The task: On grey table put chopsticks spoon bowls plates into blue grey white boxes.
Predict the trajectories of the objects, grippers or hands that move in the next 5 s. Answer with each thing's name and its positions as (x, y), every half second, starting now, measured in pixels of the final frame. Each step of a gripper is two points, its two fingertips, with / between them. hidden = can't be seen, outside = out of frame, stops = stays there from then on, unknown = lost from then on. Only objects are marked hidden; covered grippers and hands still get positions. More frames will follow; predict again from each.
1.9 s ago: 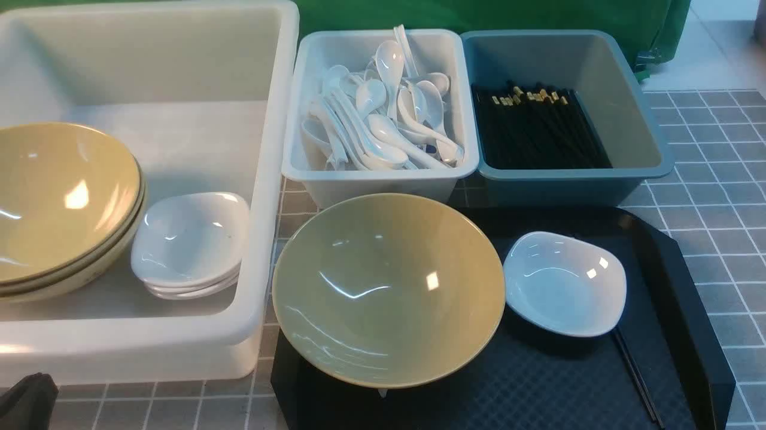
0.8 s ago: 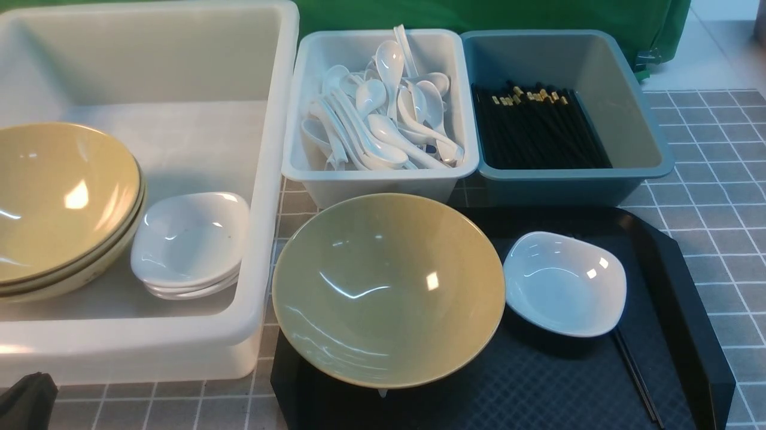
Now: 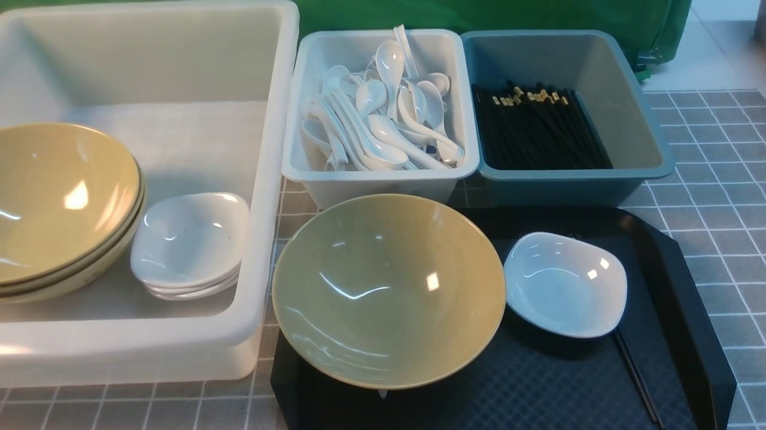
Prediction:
large yellow bowl: (389, 290) (389, 290) (389, 290) (408, 296) (440, 305) (442, 295) (408, 202) (334, 135) (103, 171) (29, 193) (29, 193)
white soup spoon: (387, 328) (387, 328) (387, 328) (440, 343) (528, 368) (541, 379) (549, 373) (557, 367) (566, 364) stops
robot's left gripper: outside outside (332, 202)/(332, 202) (440, 299)/(440, 299) (532, 283)/(536, 286) (384, 216)/(421, 248) (393, 243)/(398, 246) outside outside outside outside
robot's right gripper: outside outside outside outside outside outside outside outside (759, 346)/(763, 344) (719, 380)/(731, 375) (593, 291)/(636, 287)

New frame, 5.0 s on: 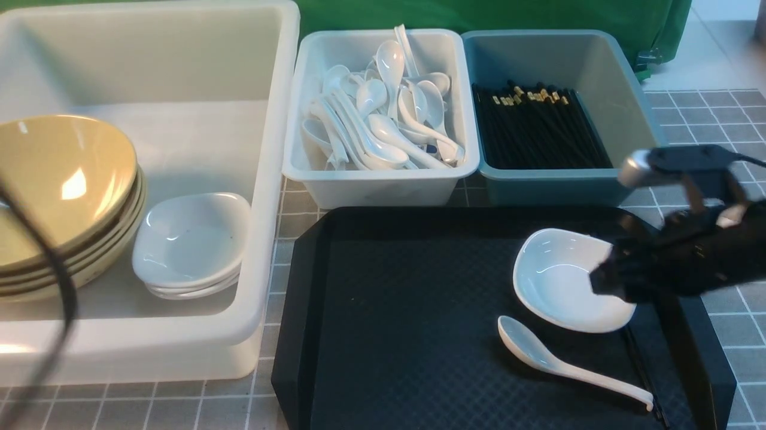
small white dish: (576, 281) (584, 283) (585, 280) (536, 254) (285, 193) (195, 206) (189, 237) stops
white soup spoon: (569, 363) (569, 363) (569, 363) (569, 363) (569, 363) (569, 363) (569, 363) (551, 362) (482, 236) (405, 65) (388, 86)
robot's right gripper: (593, 291)/(636, 287) (584, 276)/(626, 276) (600, 277)/(637, 277) (626, 229)/(632, 228) (327, 130)/(333, 128) (226, 175)/(249, 166) (504, 153)/(541, 122) (516, 366)/(543, 345) (453, 223)/(460, 219) (374, 34)/(406, 21) (592, 232)/(634, 219)

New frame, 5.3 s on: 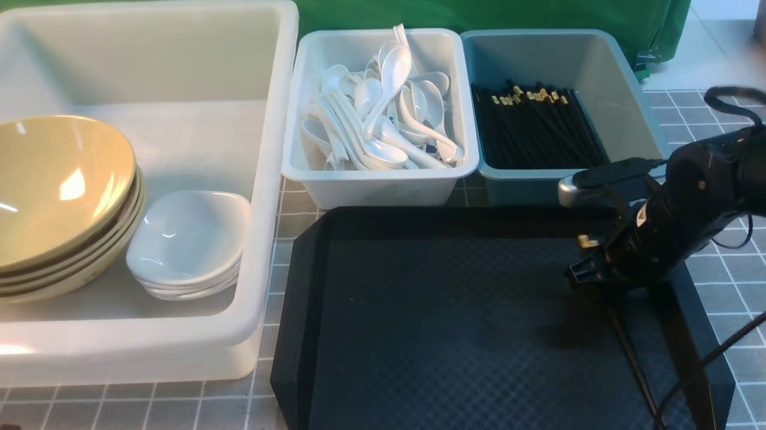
pair of black chopsticks: (621, 331) (620, 292) (583, 138) (543, 110) (537, 130) stops
robot's left gripper: outside outside outside outside outside outside outside outside (11, 347)/(12, 347) (40, 381)/(40, 381) (40, 381)/(40, 381)
robot's right gripper: (591, 298)/(621, 291) (583, 298)/(594, 294) outside outside (727, 213)/(731, 211) (750, 359)/(754, 358) outside stops

